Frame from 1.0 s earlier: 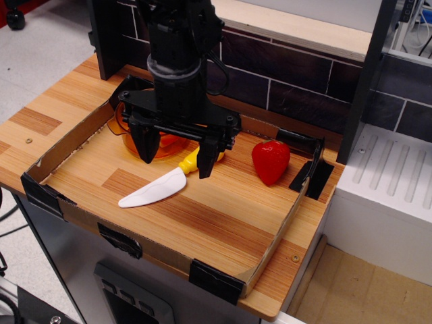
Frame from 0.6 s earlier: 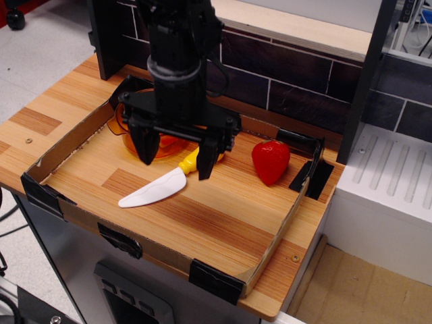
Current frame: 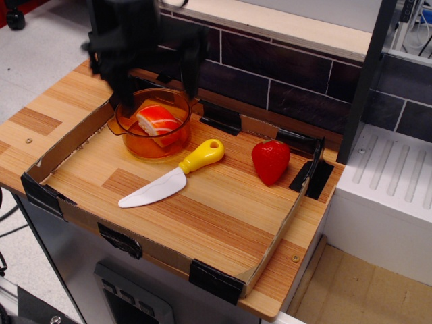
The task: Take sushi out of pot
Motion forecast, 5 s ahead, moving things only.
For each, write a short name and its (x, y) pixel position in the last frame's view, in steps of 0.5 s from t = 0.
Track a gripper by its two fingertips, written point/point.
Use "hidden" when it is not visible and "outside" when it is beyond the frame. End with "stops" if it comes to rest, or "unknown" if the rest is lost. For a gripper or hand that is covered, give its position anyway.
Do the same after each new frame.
salmon sushi piece: (160, 125) (160, 125) (160, 125) (160, 125) (160, 125) (158, 111) (155, 88) (154, 78) (205, 167) (231, 200) (238, 211)
black robot gripper: (128, 108)/(191, 97) (120, 88)/(169, 68) (126, 115)/(165, 88) (131, 127)/(172, 103) (137, 138)/(178, 117) (139, 124)/(174, 105) (138, 99)/(167, 81) (135, 90)/(168, 72) (184, 178)/(225, 165) (211, 207)/(251, 201) (200, 196)/(260, 185)

